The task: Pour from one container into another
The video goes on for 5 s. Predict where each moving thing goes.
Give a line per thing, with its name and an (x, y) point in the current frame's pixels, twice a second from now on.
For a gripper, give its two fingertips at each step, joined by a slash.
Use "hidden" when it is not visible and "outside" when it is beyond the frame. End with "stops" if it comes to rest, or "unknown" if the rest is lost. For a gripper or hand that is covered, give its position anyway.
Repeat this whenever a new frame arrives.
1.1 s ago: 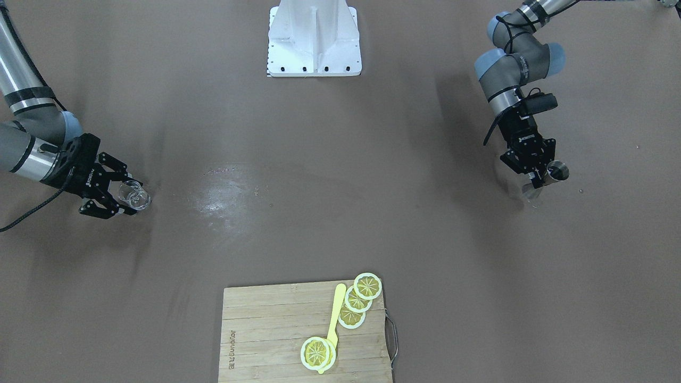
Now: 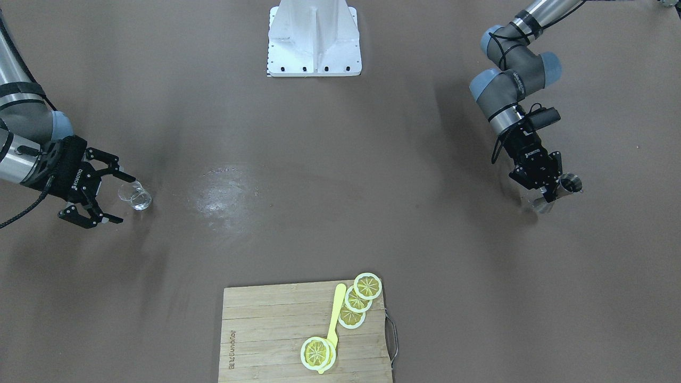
robot's left gripper: (560, 198)/(553, 201) (558, 202)/(551, 206) (557, 203)/(550, 206) (555, 203)/(548, 206) (557, 200)/(543, 207) (558, 190)/(530, 203) (547, 171)/(515, 181) (543, 151)/(509, 157) (525, 150)/(488, 159) (512, 173)/(469, 176) (552, 209)/(504, 204)
robot's right gripper: (135, 181)/(123, 218) (106, 194)/(86, 234) (41, 224)/outside outside outside outside outside outside outside outside outside

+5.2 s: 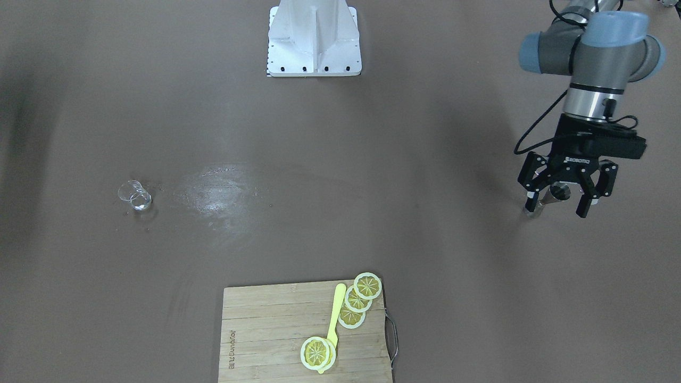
robot's left gripper: (578, 217)/(531, 211) (676, 218)/(634, 220) outside outside outside outside/(673, 125) outside/(675, 119) outside outside outside outside

